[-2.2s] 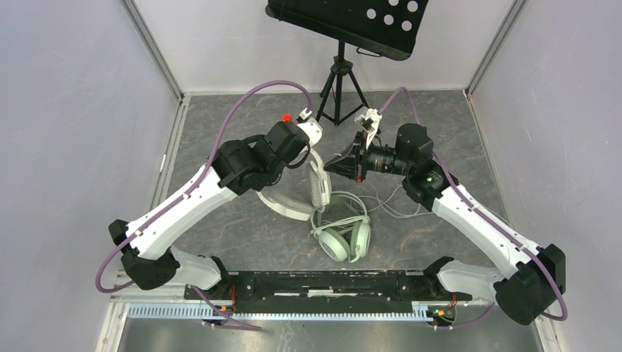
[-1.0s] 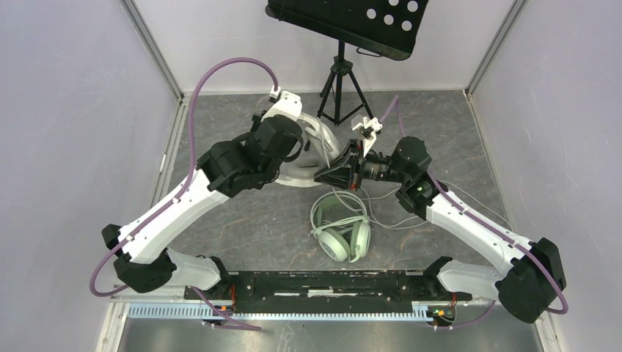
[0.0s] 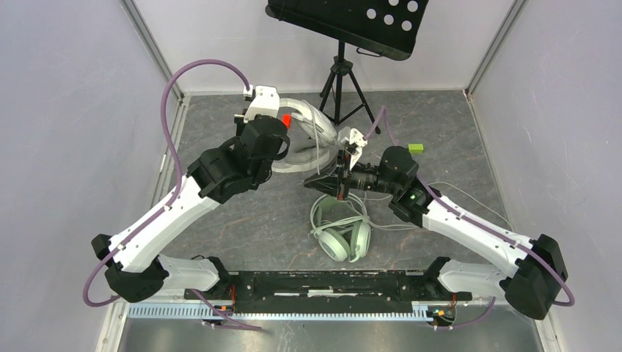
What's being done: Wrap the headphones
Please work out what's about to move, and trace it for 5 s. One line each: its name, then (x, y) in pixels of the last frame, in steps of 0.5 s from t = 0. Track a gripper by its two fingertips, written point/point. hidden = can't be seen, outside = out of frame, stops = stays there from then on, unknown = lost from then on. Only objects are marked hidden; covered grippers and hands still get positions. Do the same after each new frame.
white wired headphones: (304, 135) (301, 136) (294, 134) (290, 131) (289, 127) (287, 124) (287, 118) (293, 116) (294, 110) (300, 116) (305, 122)
robot's left gripper: (251, 128)/(251, 128) (250, 130)/(251, 130) (243, 129)/(243, 129) (243, 131)/(243, 131) (243, 127)/(244, 127) (242, 126)/(242, 126) (242, 122)/(243, 122) (252, 121)/(252, 121) (252, 115)/(252, 114) (255, 115)/(256, 115) (267, 122)/(267, 122)
robot's right gripper: (304, 183)/(304, 183) (296, 176)/(296, 176) (296, 176)/(296, 176) (293, 182)/(293, 181) (298, 189)/(298, 189) (301, 193)/(302, 190) (303, 196)/(303, 196) (302, 197)/(302, 197) (300, 202)/(300, 202) (303, 201)/(303, 201) (313, 194)/(313, 194)

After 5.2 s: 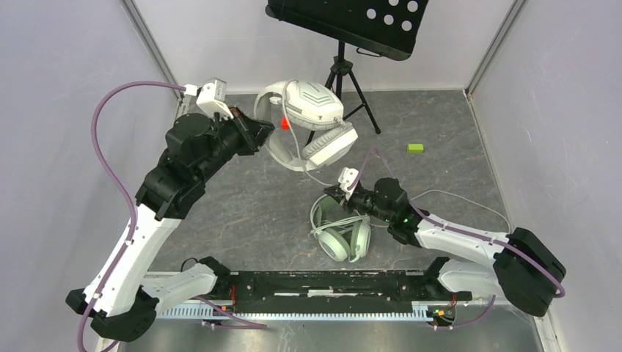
white wired headphones: (308, 124) (316, 144) (325, 171) (333, 187) (327, 193) (323, 193) (318, 189) (315, 187) (310, 184) (308, 182) (310, 179)
robot's left gripper: (272, 125)/(272, 125) (279, 140)/(279, 140) (293, 157)/(294, 157) (305, 168)/(305, 168) (294, 165)/(294, 165) (293, 163)/(293, 164) (289, 155)/(290, 155) (285, 151)/(286, 152) (280, 150)/(280, 151) (279, 146)/(280, 146) (279, 145)/(280, 146)
robot's right gripper: (323, 190)/(323, 190) (337, 176)/(337, 176) (340, 165)/(341, 164) (337, 147)/(337, 146) (339, 153)/(339, 152) (344, 155)/(344, 155) (344, 163)/(344, 163) (344, 168)/(344, 168) (343, 170)/(343, 169) (341, 174)/(342, 174) (340, 175)/(340, 173)

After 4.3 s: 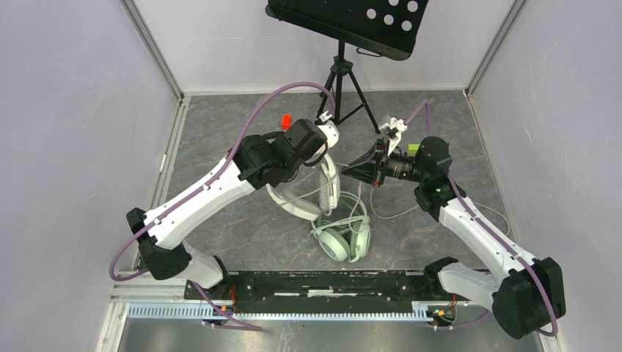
white wired headphones: (307, 183) (309, 180) (310, 175) (310, 166) (309, 148) (300, 129) (280, 93) (278, 77) (287, 74) (294, 69) (297, 66)
robot's left gripper: (280, 148)/(280, 148) (281, 146)/(282, 146) (279, 146)/(279, 147) (274, 142)/(274, 143) (260, 133)/(261, 133) (248, 125)/(249, 126) (234, 105)/(235, 105) (235, 88)/(235, 88) (251, 92)/(251, 92) (254, 78)/(255, 78) (258, 72)/(258, 72)
robot's right gripper: (342, 170)/(342, 170) (342, 173)/(342, 173) (335, 180)/(335, 178) (323, 180)/(323, 177) (317, 188)/(318, 184) (314, 189)/(314, 189) (314, 200)/(314, 200) (330, 202)/(330, 202) (343, 184)/(343, 184) stops

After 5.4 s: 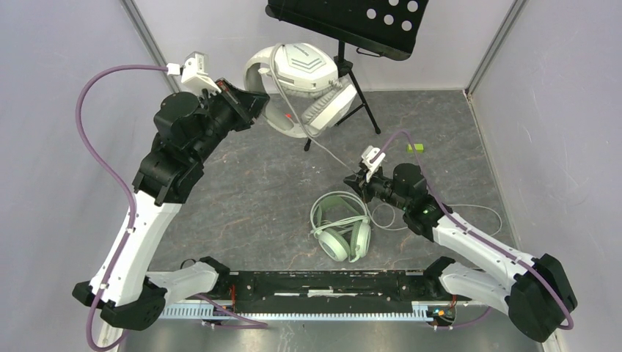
white wired headphones: (302, 88) (314, 127) (317, 156) (322, 177) (330, 190) (323, 192) (315, 192) (312, 196) (310, 199) (305, 198) (298, 197)
robot's left gripper: (266, 95)/(266, 95) (281, 127)/(281, 127) (281, 150)/(281, 150) (290, 159)/(291, 160) (299, 166)/(299, 166) (290, 164)/(291, 164) (282, 161)/(283, 161) (281, 167)/(282, 167) (284, 166)/(284, 166) (276, 163)/(276, 163) (273, 162)/(273, 162)
robot's right gripper: (345, 179)/(345, 179) (351, 171)/(351, 171) (360, 160)/(360, 160) (362, 151)/(363, 150) (361, 150)/(362, 149) (351, 155)/(351, 155) (340, 166)/(340, 166) (347, 164)/(347, 164) (343, 158)/(343, 158) (336, 174)/(336, 174) (333, 183)/(333, 183)

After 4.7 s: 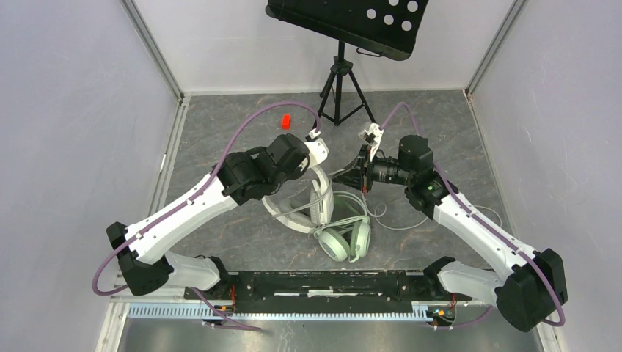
white wired headphones: (302, 197) (297, 194) (298, 180) (299, 167) (301, 152) (305, 135) (309, 123) (314, 123) (317, 119) (315, 122) (315, 134)
robot's left gripper: (275, 162)/(275, 163) (269, 161)/(270, 161) (264, 153)/(264, 153) (258, 145)/(258, 146) (251, 137)/(251, 137) (253, 131)/(253, 131) (259, 119)/(260, 119) (265, 118)/(265, 118) (270, 121)/(270, 121) (270, 122)/(270, 122) (276, 133)/(276, 133)
robot's right gripper: (333, 177)/(333, 177) (332, 186)/(333, 185) (327, 190)/(327, 188) (318, 193)/(318, 191) (316, 187)/(316, 185) (317, 187)/(318, 185) (312, 189)/(312, 189) (308, 191)/(308, 191) (307, 193)/(308, 191) (313, 195)/(313, 195) (318, 193)/(318, 193)

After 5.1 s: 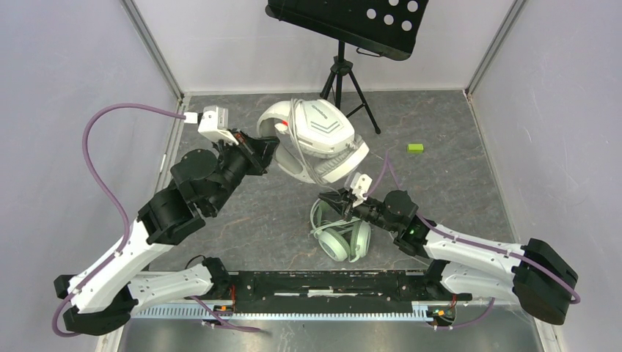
white wired headphones: (315, 139) (314, 159) (321, 177) (325, 194) (326, 206) (324, 208) (323, 203) (322, 200) stops
robot's left gripper: (277, 138)/(277, 138) (276, 153)/(277, 153) (284, 166)/(284, 167) (287, 179)/(287, 179) (292, 185)/(292, 185) (292, 182)/(292, 182) (289, 178)/(290, 178) (291, 176)/(291, 176) (290, 167)/(291, 168) stops
robot's right gripper: (319, 194)/(319, 194) (325, 193)/(326, 193) (333, 189)/(334, 188) (340, 184)/(341, 183) (344, 170)/(344, 170) (346, 164)/(346, 163) (351, 163)/(352, 162) (358, 159)/(358, 159) (352, 166)/(352, 166) (356, 161)/(356, 160) (362, 150)/(365, 148)

